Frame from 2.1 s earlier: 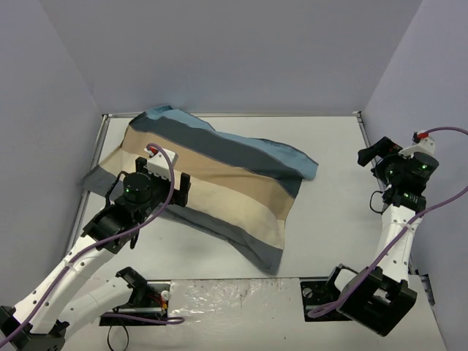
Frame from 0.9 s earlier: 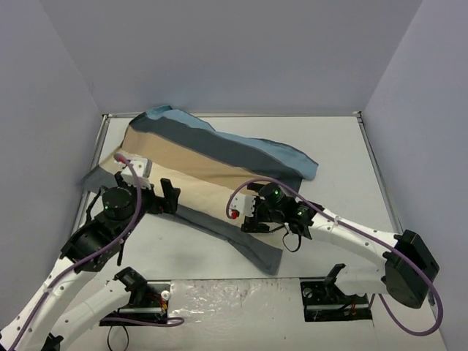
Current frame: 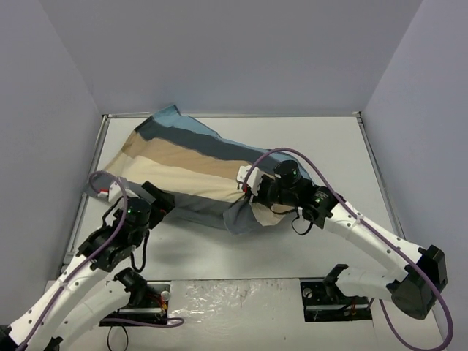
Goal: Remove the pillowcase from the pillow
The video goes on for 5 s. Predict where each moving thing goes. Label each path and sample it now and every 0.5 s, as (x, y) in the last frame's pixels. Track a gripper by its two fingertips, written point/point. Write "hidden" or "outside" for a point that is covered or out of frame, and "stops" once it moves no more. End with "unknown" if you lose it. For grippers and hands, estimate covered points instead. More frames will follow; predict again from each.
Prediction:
blue striped pillowcase: (197, 174) (203, 176) (203, 179) (190, 184) (191, 187) (192, 189) (192, 189) (195, 189) (207, 189) (207, 191) (205, 185)
cream pillow with yellow edge: (197, 174) (202, 176) (202, 179) (190, 184) (189, 186) (189, 188) (189, 188) (191, 188) (203, 188) (203, 189) (201, 183)
robot's left gripper: (152, 213)/(172, 195) (174, 198)/(186, 188) (161, 152)/(162, 150) (172, 138)/(173, 136) (200, 134)/(204, 129) (186, 127)/(210, 120) (207, 182)/(229, 183) (204, 187)/(227, 188) (203, 191)/(226, 192) (228, 185)/(249, 189) (228, 181)/(245, 182)
robot's right gripper: (246, 193)/(247, 190) (249, 201)/(250, 198) (247, 179)/(247, 176) (252, 165)/(253, 164) (270, 154)/(276, 155) (275, 140)/(296, 124) (244, 177)/(264, 173) (250, 187)/(256, 187) (276, 186)/(278, 186) (276, 193)/(277, 192) (293, 189)/(294, 188)

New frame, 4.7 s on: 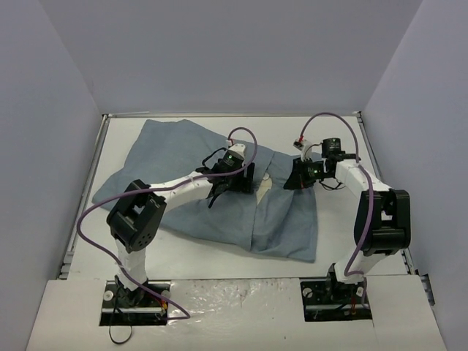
blue striped pillowcase: (211, 189) (200, 181) (197, 180) (196, 179) (197, 180) (197, 181) (197, 181) (197, 181) (199, 180) stops
cream pillow with yellow edge: (206, 188) (198, 179) (195, 179) (193, 178) (194, 179) (195, 179) (195, 179) (195, 179) (196, 179) stops
robot's left gripper: (231, 184)/(249, 186) (217, 176)/(234, 175) (213, 175)/(229, 173) (213, 175)/(229, 173) (211, 175)/(227, 172) (227, 172)/(247, 175) (249, 185)/(268, 195) (248, 179)/(267, 188) (251, 179)/(271, 183) (250, 177)/(270, 178) (256, 178)/(258, 178)
robot's right gripper: (285, 187)/(286, 187) (296, 189)/(298, 188) (281, 178)/(293, 179) (262, 174)/(268, 175) (285, 175)/(286, 175) (285, 186)/(286, 186) (280, 188)/(281, 188) stops

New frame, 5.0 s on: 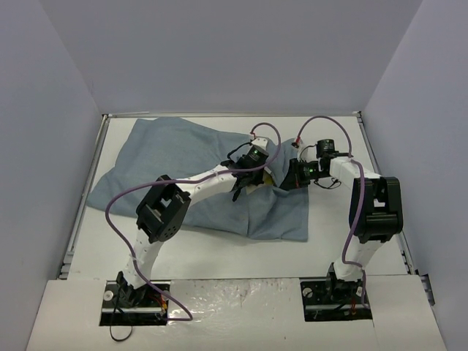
blue striped pillowcase: (201, 179) (200, 186) (203, 196) (207, 208) (208, 215) (208, 215) (208, 218) (208, 218) (208, 217) (203, 215) (200, 219)
cream pillow with yellow edge: (200, 178) (195, 183) (194, 194) (195, 206) (196, 214) (198, 214) (200, 216) (200, 216) (200, 216) (195, 214) (193, 217)
robot's left gripper: (256, 178)/(258, 178) (244, 177)/(245, 178) (225, 174)/(227, 175) (239, 186)/(240, 186) (245, 197)/(246, 198) (237, 183)/(252, 193) (261, 171)/(282, 178) (256, 184)/(276, 187) (255, 186)/(268, 189) (254, 184)/(256, 184) (253, 188)/(255, 189)
robot's right gripper: (280, 189)/(280, 189) (280, 179)/(281, 179) (286, 169)/(286, 169) (283, 163)/(284, 163) (278, 166)/(279, 166) (281, 173)/(282, 173) (273, 180)/(274, 180) (284, 176)/(285, 176) (284, 177)/(285, 177) (284, 177)/(285, 177) (280, 180)/(285, 179)

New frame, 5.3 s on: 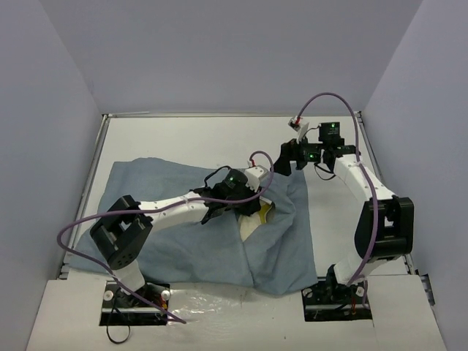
blue striped pillowcase: (201, 227) (199, 227) (199, 226) (197, 219) (195, 206) (194, 198) (189, 193) (179, 187) (173, 184) (174, 187) (178, 190)
cream pillow with yellow edge: (194, 223) (192, 223) (191, 221) (190, 214) (188, 200) (188, 192) (186, 187) (182, 178) (182, 175) (187, 178) (192, 182)
robot's left gripper: (258, 206)/(259, 207) (256, 206)/(258, 207) (252, 205)/(254, 206) (243, 195)/(244, 196) (239, 148)/(240, 148) (241, 142)/(242, 142) (235, 134)/(236, 134) (213, 116)/(215, 115) (208, 104)/(209, 102) (215, 111)/(215, 110) (239, 130)/(239, 129)
robot's right gripper: (271, 169)/(284, 159) (272, 195)/(280, 183) (274, 194)/(274, 193) (270, 189)/(271, 188) (273, 181)/(285, 160) (259, 203)/(268, 179) (263, 211)/(268, 190) (264, 208)/(264, 206) (255, 223)/(255, 221) (271, 168)/(286, 138) (243, 161)/(261, 153)

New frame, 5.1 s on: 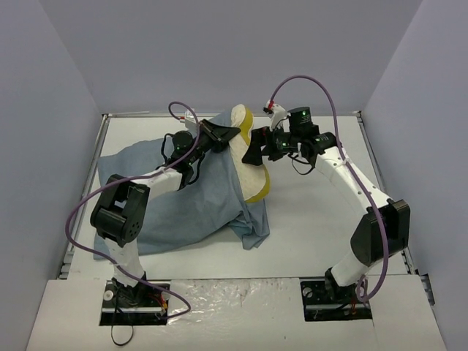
blue striped pillowcase: (178, 190) (181, 187) (205, 185) (223, 181) (229, 181) (228, 184) (242, 179) (266, 168) (264, 157) (249, 152) (242, 152)
cream pillow with yellow edge: (193, 183) (197, 181) (223, 173) (240, 171) (248, 172) (268, 174) (292, 171) (315, 165) (313, 158) (299, 154) (299, 157)
robot's left gripper: (239, 130)/(240, 129) (246, 131)/(246, 130) (205, 120)/(219, 111) (164, 177)/(185, 169) (180, 186)/(191, 181) (175, 176)/(176, 175) (147, 172)/(148, 171) (93, 159)/(93, 158) (194, 160)/(210, 156) (212, 164)/(233, 169) (223, 170)/(232, 172)
robot's right gripper: (242, 161)/(260, 154) (244, 163)/(249, 162) (276, 156)/(277, 156) (296, 158)/(298, 158) (303, 161)/(305, 160) (316, 164)/(318, 163) (358, 165)/(360, 164) (416, 165)/(418, 166) (347, 155)/(350, 154) (344, 154)/(346, 154) (343, 155)/(346, 154)

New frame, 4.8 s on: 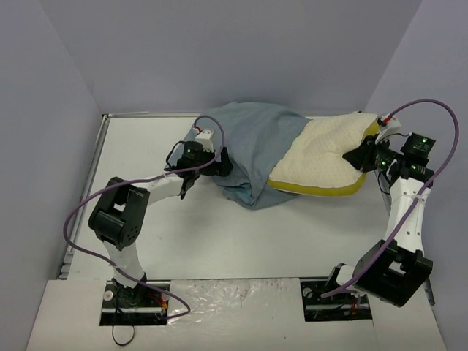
blue striped pillowcase: (248, 152) (232, 152) (214, 152) (183, 157) (174, 168) (176, 166) (178, 166) (178, 167) (186, 167) (188, 172) (190, 178)
cream pillow with yellow edge: (298, 154) (300, 161) (303, 170) (293, 173) (307, 183) (304, 188) (308, 188) (312, 187) (343, 166) (330, 158) (311, 151)
robot's left gripper: (212, 163)/(233, 166) (216, 168)/(217, 168) (168, 154)/(169, 154) (130, 148)/(132, 147) (130, 148)/(131, 148) (142, 129)/(143, 129) (155, 139)/(156, 138) (152, 145)/(153, 145) (153, 147)/(154, 146) (189, 171)/(190, 172) (176, 176)/(177, 176)
robot's right gripper: (344, 155)/(346, 154) (344, 151)/(347, 150) (400, 147)/(402, 147) (351, 154)/(353, 153) (369, 157)/(372, 157) (335, 148)/(360, 138) (229, 204)/(242, 185) (244, 192)/(245, 191) (312, 143)/(313, 142) (276, 139)/(277, 139) (259, 115)/(261, 115)

